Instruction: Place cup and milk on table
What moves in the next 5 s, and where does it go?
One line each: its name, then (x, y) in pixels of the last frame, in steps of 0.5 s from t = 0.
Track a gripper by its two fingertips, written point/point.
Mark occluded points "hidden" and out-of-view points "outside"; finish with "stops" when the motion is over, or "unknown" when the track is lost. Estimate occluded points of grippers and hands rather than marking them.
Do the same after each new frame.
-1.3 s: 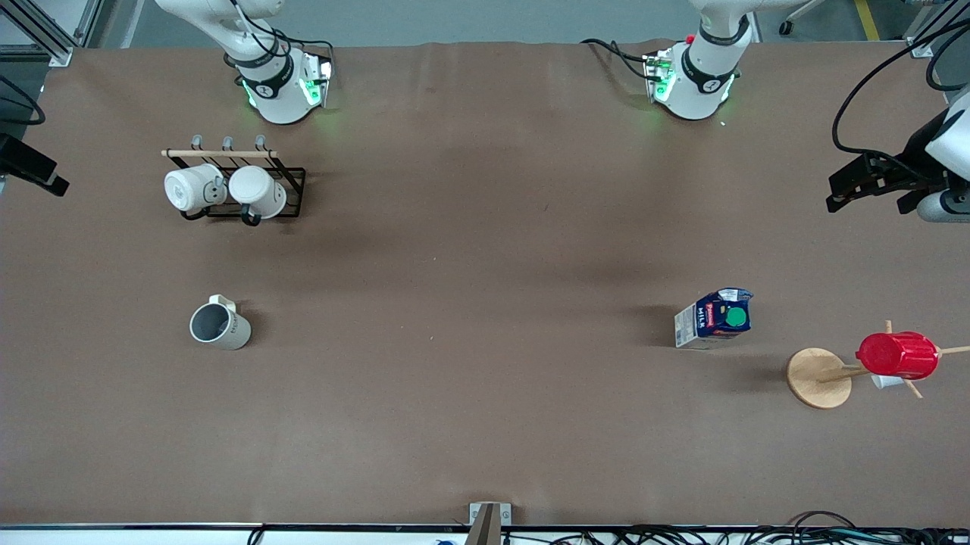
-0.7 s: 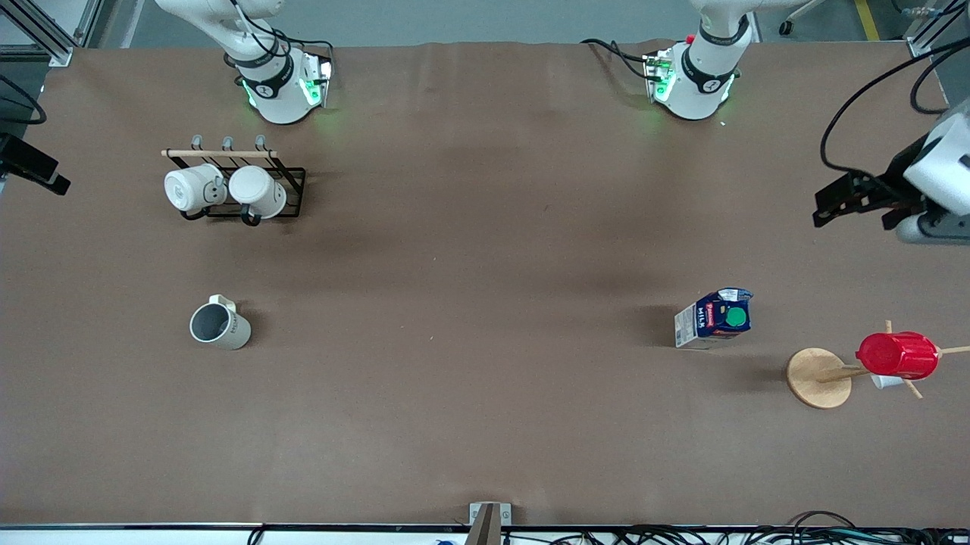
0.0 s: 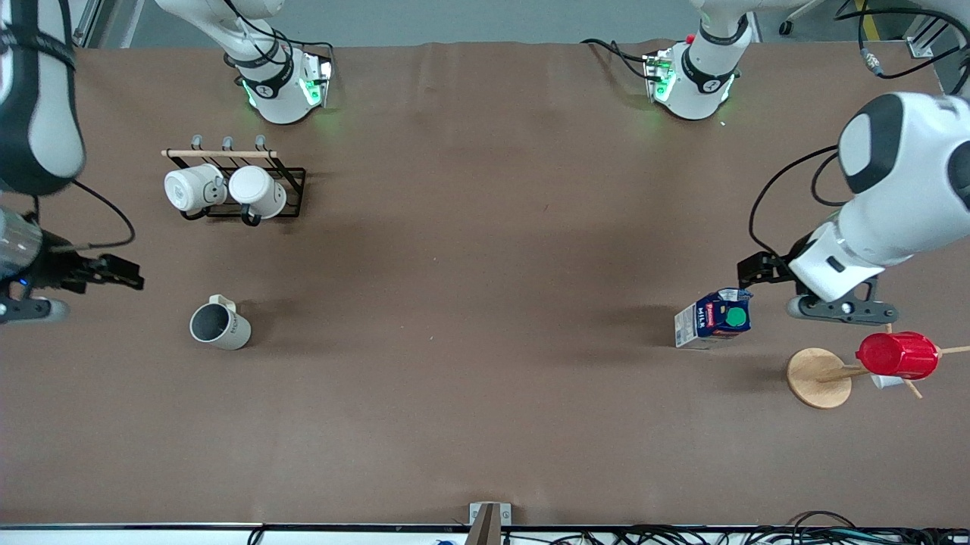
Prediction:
grey mug: (220, 324) (220, 324) (220, 324) (221, 324) (249, 326) (294, 328) (389, 313) (468, 300) stops
blue and white milk carton: (712, 319) (712, 319) (712, 319) (713, 320) (717, 323) (719, 325) (657, 316) (590, 306) (537, 300) (529, 294) (524, 288)
robot's left gripper: (743, 285)/(796, 289) (720, 295)/(769, 299) (712, 303)/(755, 307) (713, 312)/(747, 315) (718, 318)/(737, 319) (723, 319)/(740, 320) (660, 310)/(678, 309) (587, 301)/(603, 298) (535, 296)/(551, 292) (520, 288)/(538, 284) (506, 287)/(541, 279)
robot's right gripper: (86, 287)/(139, 284) (152, 331)/(197, 324) (169, 334)/(211, 326) (187, 331)/(213, 326) (200, 329)/(202, 329) (272, 330)/(274, 330) (397, 309)/(399, 310) (452, 300)/(454, 301) (454, 303)/(461, 304) (438, 299)/(477, 305) (328, 271)/(377, 288)

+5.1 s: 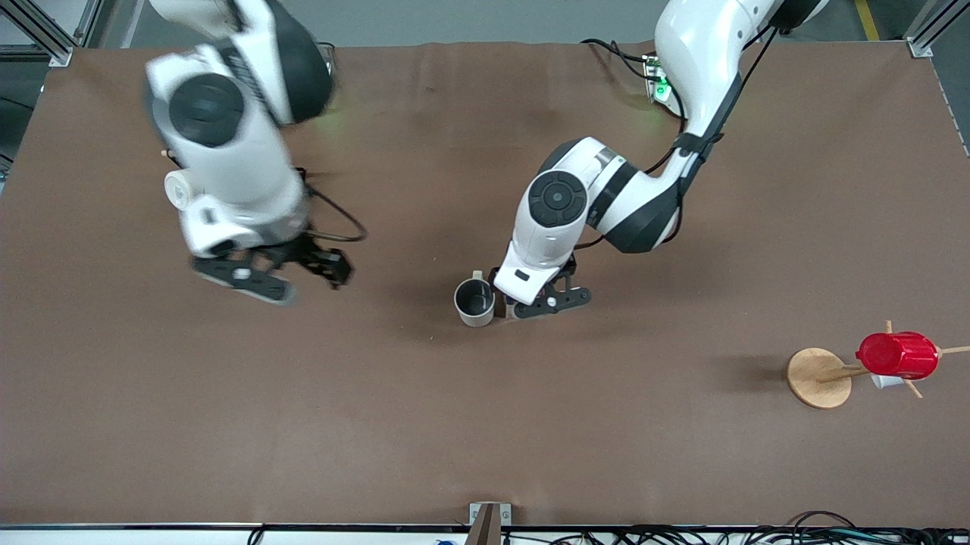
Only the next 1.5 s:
robot's left gripper: (507, 290)/(549, 280) (642, 287)/(699, 273) (777, 235)/(843, 232) (792, 183)/(858, 185)
robot's right gripper: (285, 265)/(337, 284) (69, 232)/(128, 249) (8, 189)/(67, 201) (10, 200)/(72, 210)

